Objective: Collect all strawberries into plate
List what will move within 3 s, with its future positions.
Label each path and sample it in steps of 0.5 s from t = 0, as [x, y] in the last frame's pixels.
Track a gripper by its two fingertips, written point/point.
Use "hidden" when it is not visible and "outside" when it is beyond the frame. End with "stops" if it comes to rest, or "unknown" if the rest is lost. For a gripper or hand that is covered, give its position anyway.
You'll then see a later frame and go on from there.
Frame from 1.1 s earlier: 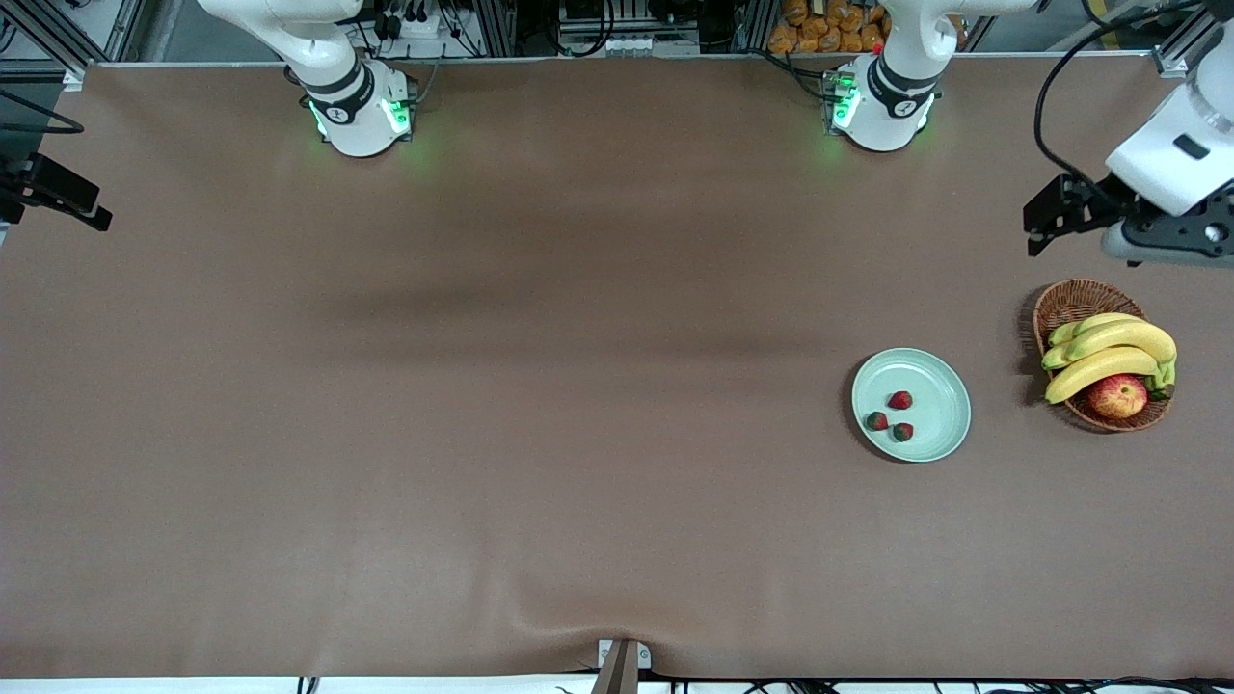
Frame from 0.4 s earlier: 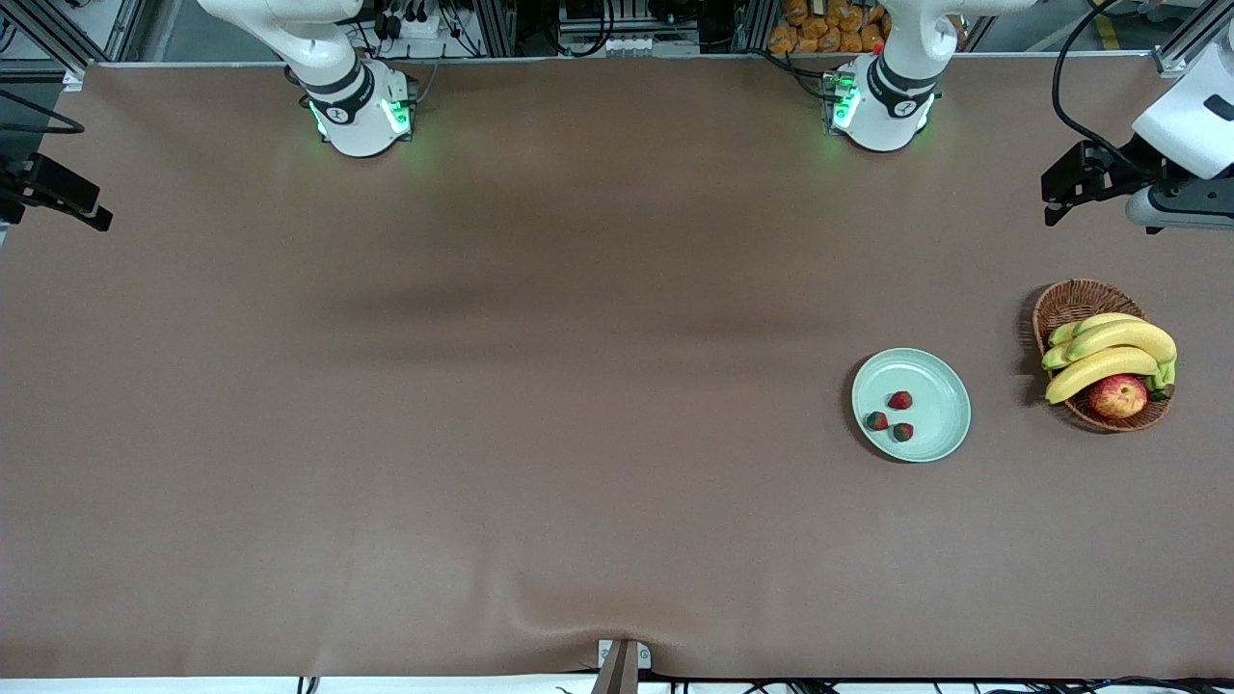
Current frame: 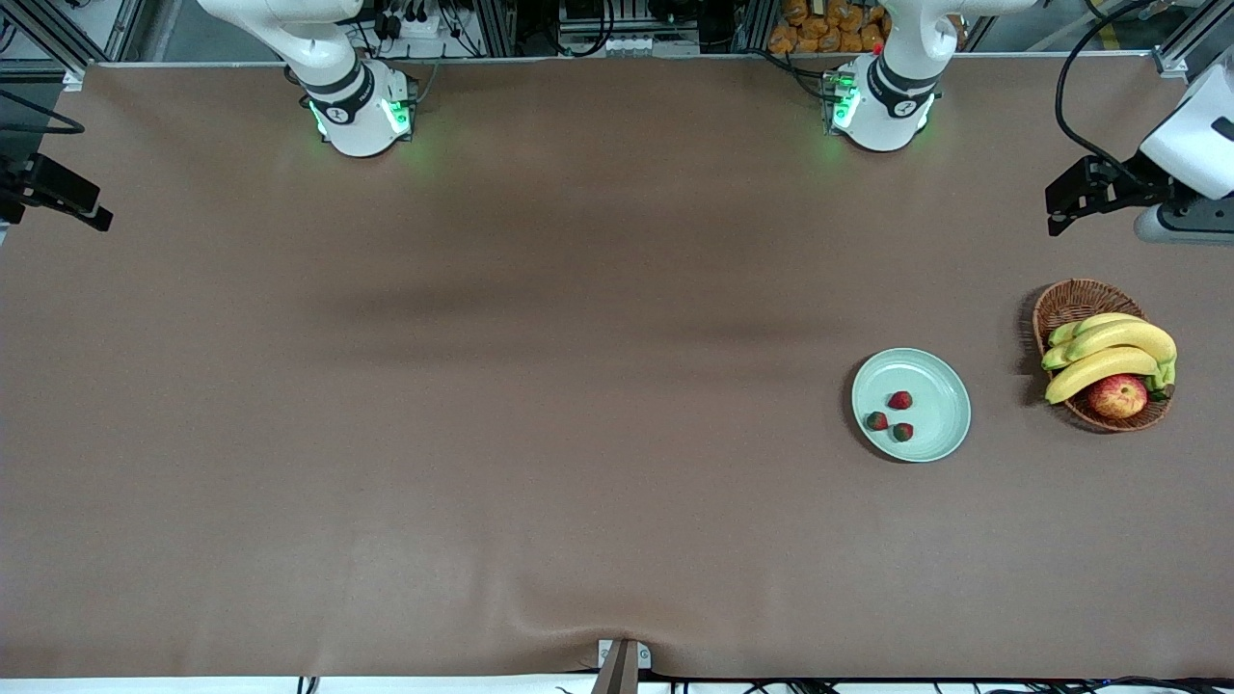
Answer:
robot's left gripper: [1053, 230]/[1144, 234] [1049, 238]/[1139, 240] [1058, 248]/[1146, 249] [1068, 254]/[1154, 255] stops

